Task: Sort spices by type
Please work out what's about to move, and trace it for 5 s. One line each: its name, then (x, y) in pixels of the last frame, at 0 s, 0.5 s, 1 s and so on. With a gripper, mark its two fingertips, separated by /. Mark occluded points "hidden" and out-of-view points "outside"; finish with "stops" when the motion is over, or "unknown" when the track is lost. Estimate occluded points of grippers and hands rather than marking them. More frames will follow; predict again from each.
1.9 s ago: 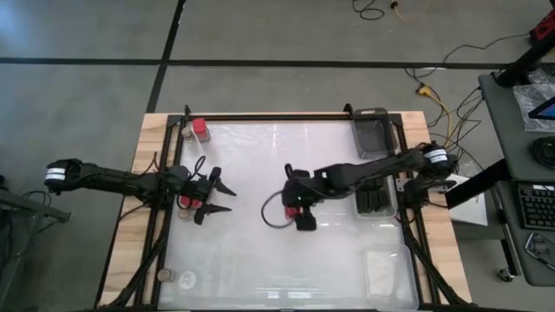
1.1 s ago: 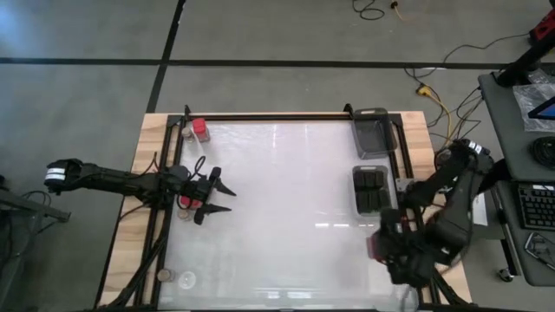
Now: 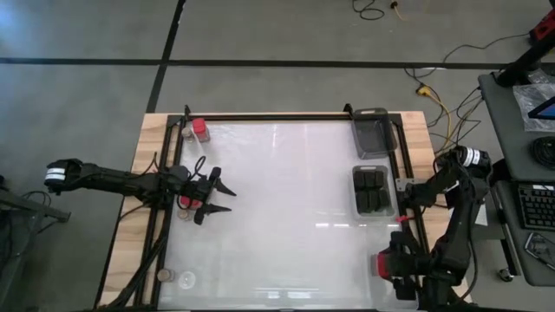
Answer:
robot's left gripper: (236, 197)/(232, 210) (236, 197)/(232, 210) (236, 197)/(232, 210) (236, 197)/(232, 210) (236, 197)/(232, 210) (236, 197)/(232, 210) (236, 197)/(232, 210) (237, 187)/(235, 201) (237, 183)/(237, 193) (235, 182)/(237, 192) (194, 184)/(201, 194)
robot's right gripper: (382, 277)/(381, 256) (379, 276)/(377, 256) (379, 279)/(376, 256) (380, 287)/(375, 261) (339, 271)/(337, 245) (309, 254)/(308, 230) (288, 252)/(288, 229) (280, 244)/(281, 222) (274, 242)/(278, 220) stops

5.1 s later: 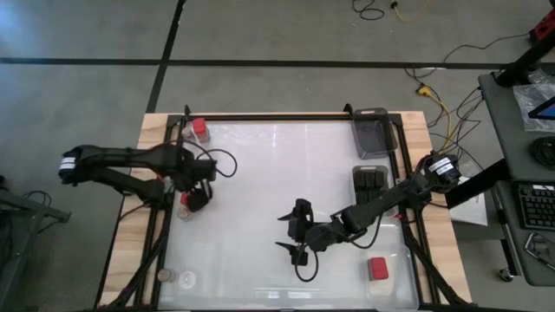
red-lidded spice jar: (193, 201) (193, 201) (193, 200) (194, 200) (198, 201) (234, 207) (258, 209) (266, 210) stops
robot's left gripper: (189, 187)/(196, 198) (179, 189)/(185, 200) (174, 192)/(180, 203) (171, 198)/(173, 202) (181, 197)/(181, 197) (222, 207)/(222, 207) (254, 206)/(254, 206) (252, 206)/(252, 206) (258, 216)/(258, 216) (247, 222)/(247, 222) (247, 219)/(247, 219)
robot's right gripper: (275, 241)/(277, 220) (276, 241)/(278, 220) (276, 241)/(278, 221) (276, 241)/(279, 220) (278, 241)/(280, 222) (279, 241)/(281, 220) (275, 229)/(279, 207) (263, 219)/(267, 199) (261, 215)/(265, 196) (259, 219)/(262, 200) (259, 217)/(261, 203)

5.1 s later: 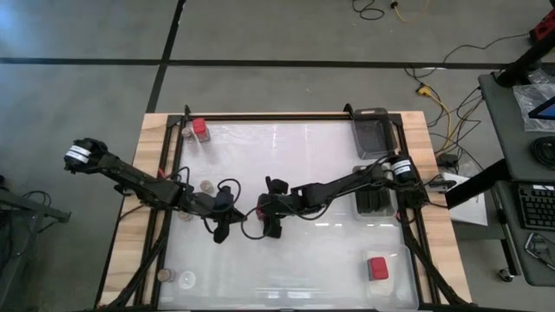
red-lidded spice jar: (265, 212) (277, 231) (334, 279) (391, 301) hidden hidden hidden hidden (393, 258) hidden hidden
robot's left gripper: (247, 219)/(247, 219) (245, 212)/(245, 212) (253, 195)/(253, 195) (263, 188)/(263, 188) (266, 189)/(266, 189) (266, 188)/(266, 188) (267, 188)/(267, 188) (270, 194)/(270, 194) stops
robot's right gripper: (259, 216)/(261, 203) (273, 237)/(274, 224) (329, 277)/(334, 264) (384, 286)/(395, 280) (394, 262)/(407, 257) (389, 257)/(402, 253) (389, 258)/(402, 254) (388, 261)/(404, 256) (385, 254)/(400, 249) (382, 252)/(387, 250) (391, 252)/(392, 251)

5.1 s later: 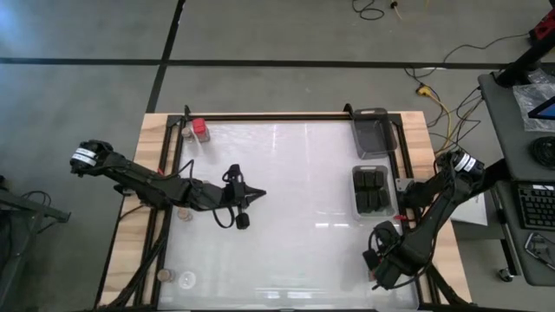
robot's left gripper: (266, 193)/(266, 193) (265, 192)/(265, 192) (264, 192)/(264, 192) (264, 192)/(264, 192) (264, 192)/(264, 192) (264, 192)/(264, 192) (260, 180)/(260, 181) (220, 132)/(227, 136) (196, 122)/(211, 123) (191, 125)/(206, 122) (196, 127)/(209, 123)
robot's right gripper: (392, 252)/(393, 252) (398, 253)/(399, 252) (387, 266)/(390, 265) (389, 264)/(391, 263) (391, 262)/(392, 261) (396, 257)/(397, 257) (402, 251)/(404, 250) (365, 221)/(372, 214) (339, 204)/(350, 188) (345, 210)/(353, 191) (351, 214)/(357, 196)

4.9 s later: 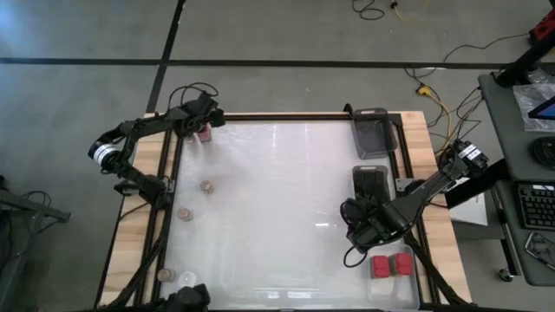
red-lidded spice jar: (203, 130) (207, 131) (241, 156) (268, 192) (281, 212) (285, 216) stops
robot's left gripper: (196, 126)/(209, 122) (202, 129)/(211, 127) (239, 151)/(246, 157) (276, 187)/(278, 197) (283, 207)/(285, 218) (291, 211)/(292, 223) (290, 206)/(291, 221) (270, 199)/(275, 215) (250, 200)/(258, 214) (258, 204)/(264, 219) (266, 204)/(272, 220)
robot's right gripper: (349, 215)/(356, 197) (352, 212)/(359, 193) (351, 210)/(359, 191) (335, 215)/(341, 197) (303, 212)/(307, 193) (308, 218)/(310, 197) (304, 227)/(305, 205) (294, 223)/(296, 202) (285, 227)/(283, 206) (285, 226)/(283, 206) (286, 222)/(285, 208)

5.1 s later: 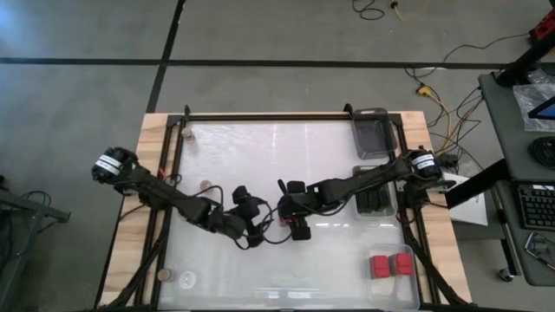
red-lidded spice jar: (288, 217) (295, 229) (302, 242) (310, 255) (370, 284) (389, 289) (394, 287) (394, 287) (394, 290) stops
robot's left gripper: (267, 203)/(273, 220) (255, 204)/(260, 221) (254, 202)/(258, 220) (258, 213)/(259, 232) (262, 218)/(261, 237) (263, 219)/(263, 238) (263, 219)/(263, 238) (262, 218)/(261, 237) (247, 208)/(246, 227) (245, 208)/(244, 226) (224, 199)/(229, 215)
robot's right gripper: (286, 221)/(285, 208) (289, 222)/(288, 208) (285, 223)/(284, 211) (314, 260)/(310, 246) (374, 292)/(369, 276) (404, 299)/(401, 283) (397, 297)/(396, 282) (395, 297)/(394, 282) (397, 306)/(395, 285) (374, 290)/(373, 265) (302, 252)/(298, 230)

